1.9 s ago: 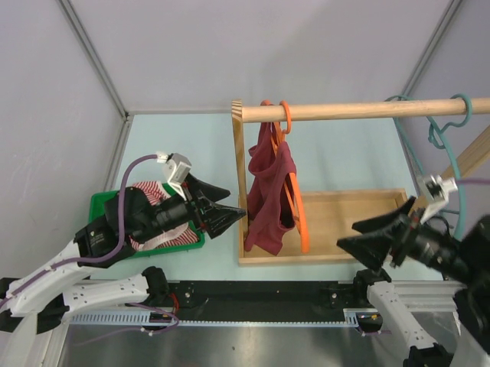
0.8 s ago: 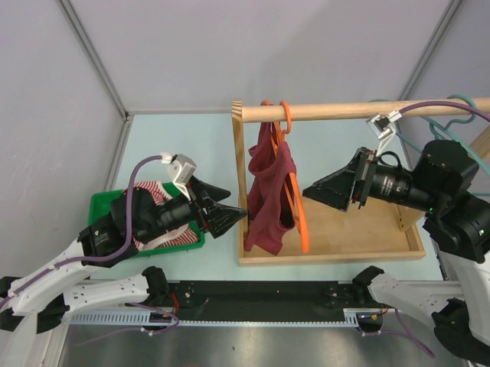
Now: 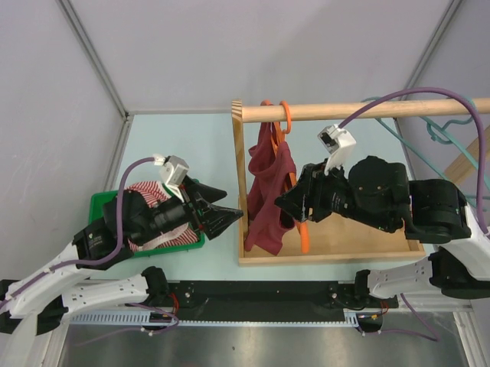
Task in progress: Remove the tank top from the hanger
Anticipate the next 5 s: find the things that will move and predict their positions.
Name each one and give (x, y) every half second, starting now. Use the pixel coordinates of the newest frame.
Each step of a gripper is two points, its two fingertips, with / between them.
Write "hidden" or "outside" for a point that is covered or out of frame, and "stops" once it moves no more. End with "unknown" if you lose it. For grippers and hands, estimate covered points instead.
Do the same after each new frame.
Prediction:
maroon tank top: (269, 193) (269, 191) (278, 190) (285, 183) (301, 193) (307, 218) (309, 225) (308, 224) (304, 222) (302, 224) (305, 231)
orange plastic hanger: (287, 173) (292, 170) (302, 167) (304, 161) (328, 173) (331, 202) (331, 211) (328, 212) (331, 214) (332, 231) (321, 208)
robot's left gripper: (228, 193)/(244, 211) (232, 194)/(248, 212) (237, 195)/(253, 213) (241, 194)/(256, 213) (241, 188)/(253, 211) (265, 151)/(283, 172) (286, 162)/(299, 176) (290, 181)/(297, 189) (273, 163)/(273, 163) (256, 155)/(256, 155) (274, 178)/(278, 181)
robot's right gripper: (274, 200)/(286, 196) (285, 194)/(287, 193) (296, 189)/(297, 189) (302, 186)/(303, 185) (332, 210)/(332, 209) (345, 246)/(345, 245) (351, 250)/(351, 249) (351, 252)/(351, 251) (357, 261)/(356, 260) (377, 286)/(376, 284) (339, 252)/(339, 251)

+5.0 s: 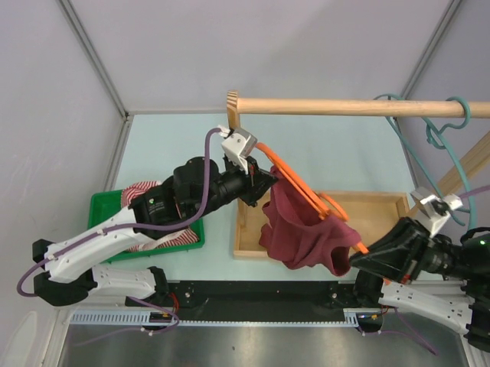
maroon tank top: (305, 231) (305, 238) (298, 239) (297, 240) (300, 237) (301, 242) stops
orange plastic hanger: (322, 209) (320, 195) (308, 197) (306, 198) (312, 183) (305, 171) (302, 167) (304, 171) (298, 178) (301, 193) (306, 193)
robot's left gripper: (276, 176)/(277, 177) (255, 178)/(268, 193) (276, 176)/(286, 184) (288, 168)/(297, 169) (308, 155)/(308, 155) (309, 157)/(309, 157) (308, 156)/(308, 156) (311, 162)/(311, 162) (306, 172)/(306, 172) (302, 169)/(302, 169) (283, 189)/(288, 198)
robot's right gripper: (348, 259)/(347, 258) (332, 236)/(332, 235) (317, 235)/(317, 234) (317, 238)/(316, 237) (313, 236)/(314, 235) (320, 228)/(332, 224) (325, 230)/(349, 235) (318, 238)/(335, 231) (303, 247)/(310, 238) (307, 251)/(307, 250) (307, 234)/(307, 234)

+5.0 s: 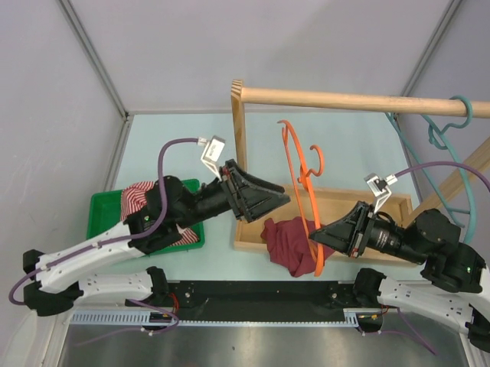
maroon tank top: (302, 244) (302, 244) (302, 244) (302, 244) (302, 244) (302, 244) (303, 244) (297, 244) (261, 236) (202, 212) (169, 201)
orange plastic hanger: (306, 193) (314, 168) (318, 148) (322, 144) (331, 153) (328, 150) (327, 151) (331, 153) (330, 153) (326, 154) (330, 154)
robot's left gripper: (283, 189)/(288, 198) (259, 225)/(261, 244) (255, 244)/(259, 262) (267, 254)/(280, 275) (270, 249)/(291, 268) (288, 238)/(312, 255) (297, 242)/(307, 249) (290, 247)/(290, 247) (250, 241)/(250, 241) (179, 194)/(179, 194) (138, 185)/(138, 185)
robot's right gripper: (307, 234)/(307, 234) (308, 207)/(308, 206) (302, 184)/(302, 184) (305, 179)/(305, 179) (316, 185)/(322, 185) (321, 199)/(332, 197) (332, 204)/(341, 202) (332, 205)/(341, 203) (332, 203)/(343, 202) stops

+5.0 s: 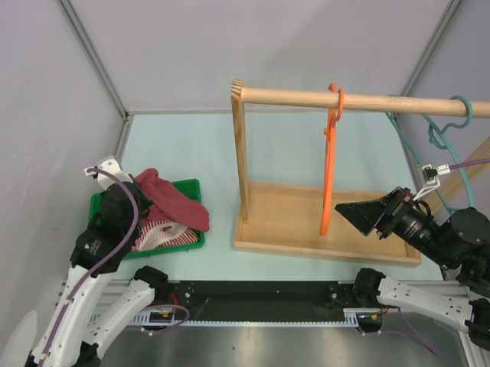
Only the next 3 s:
maroon tank top: (169, 201) (163, 205) (161, 212) (161, 224) (158, 222) (155, 220) (155, 220)
robot's left gripper: (138, 185)/(138, 185) (124, 184)/(124, 184) (125, 197)/(148, 187) (141, 194)/(169, 185) (197, 199)/(216, 201) (221, 216)/(233, 221) (225, 220)/(235, 226)
robot's right gripper: (334, 204)/(346, 203) (334, 204)/(346, 203) (328, 210)/(342, 209) (322, 236)/(334, 231) (306, 242)/(318, 238) (294, 232)/(306, 231) (287, 222)/(300, 226)

